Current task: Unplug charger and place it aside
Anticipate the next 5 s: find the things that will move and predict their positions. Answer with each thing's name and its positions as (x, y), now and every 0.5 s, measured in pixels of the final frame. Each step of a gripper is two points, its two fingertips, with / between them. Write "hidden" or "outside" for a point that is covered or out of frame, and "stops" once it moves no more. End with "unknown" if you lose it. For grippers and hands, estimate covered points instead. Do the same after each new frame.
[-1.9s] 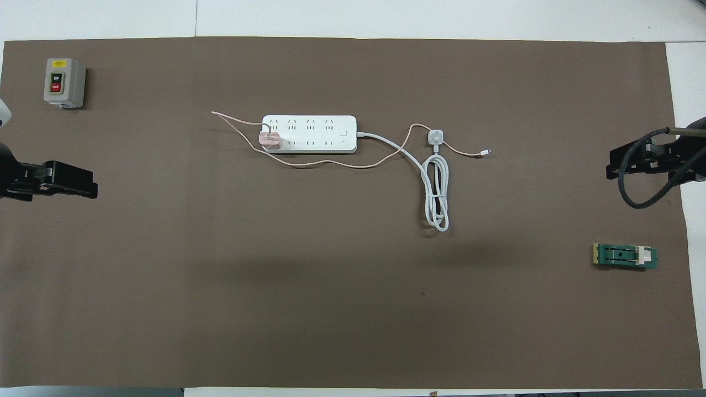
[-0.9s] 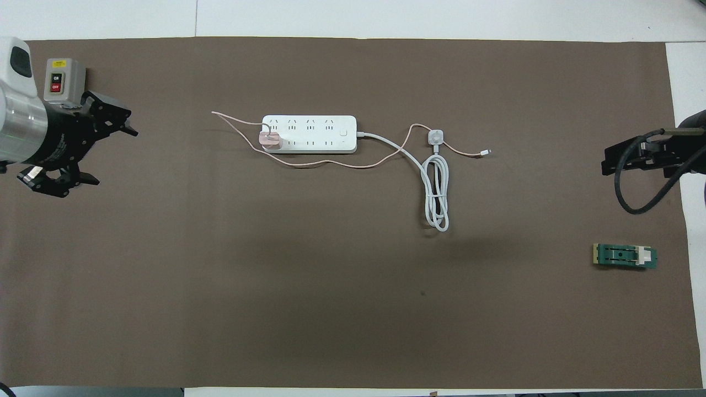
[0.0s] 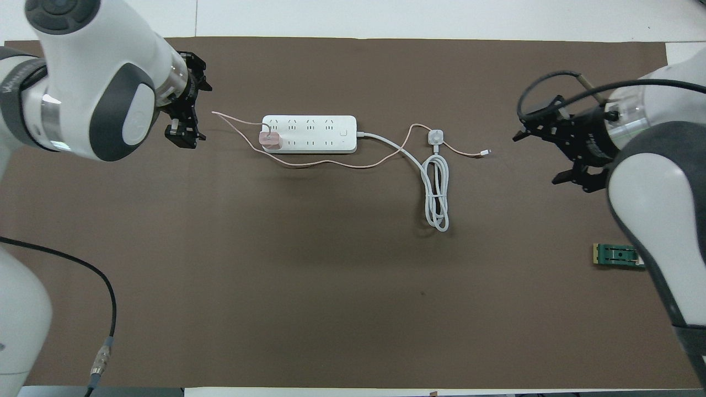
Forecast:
robot's left gripper: (232, 92)/(230, 135) (241, 97)/(242, 138) (246, 101)/(247, 141) (261, 107)/(262, 147) (261, 117)/(263, 156) (266, 120)/(269, 159) (269, 126)/(272, 164) (270, 134)/(271, 149) stops
robot's right gripper: (489, 170)/(466, 126) (419, 156)/(412, 111) (387, 158)/(381, 118) (374, 155)/(367, 117) (365, 162)/(358, 124) (354, 160)/(346, 124) (350, 148)/(343, 111) stops

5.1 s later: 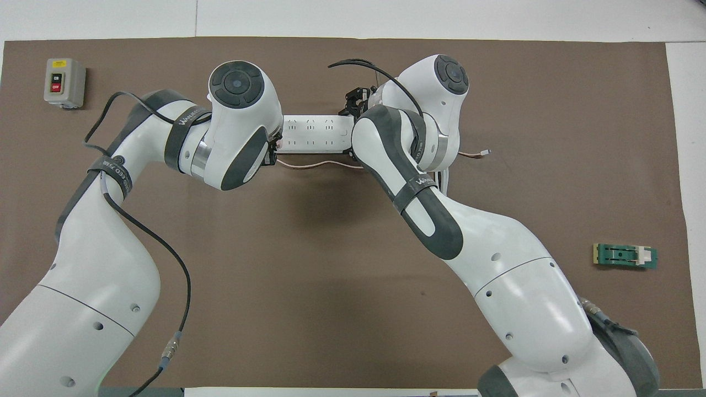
pink charger with cable: hidden (269, 139) (266, 135) hidden hidden hidden hidden hidden (143, 228) stops
robot's left gripper: (270, 134)/(271, 148) (266, 129)/(267, 143) (265, 125)/(262, 140) (267, 138)/(256, 150) (244, 160)/(228, 167) (202, 205)/(184, 209) (200, 244)/(184, 245) (172, 245)/(143, 246) (97, 207)/(42, 214) (34, 170)/outside (6, 159)/outside
robot's right gripper: (346, 149)/(343, 115) (346, 149)/(343, 115) (347, 150)/(342, 114) (355, 144)/(347, 107) (382, 127)/(370, 86) (474, 128)/(443, 95) (563, 145)/(517, 128) (618, 166)/(563, 153) (656, 173)/(598, 165) (683, 180)/(624, 177) (679, 174)/(623, 175)

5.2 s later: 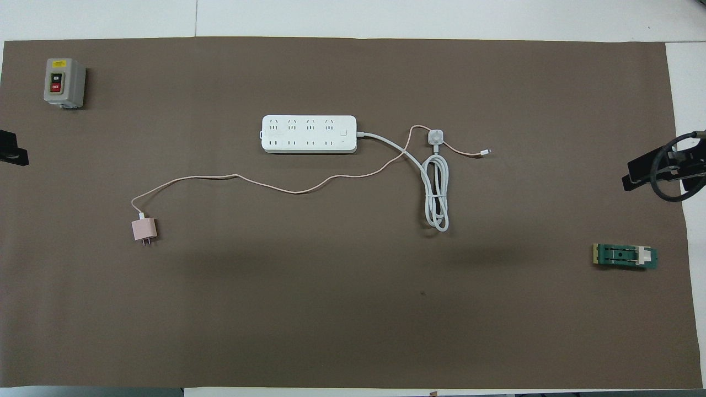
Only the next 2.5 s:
robot's left gripper: (19, 159)/outside (83, 173)/(19, 181) (88, 177)/(25, 179) (93, 178)/(32, 177) (92, 184)/(31, 184) (90, 183)/(28, 185)
robot's right gripper: (685, 184)/(629, 184) (695, 177)/(638, 174) (684, 170)/(627, 165) (690, 171)/(632, 165) stops

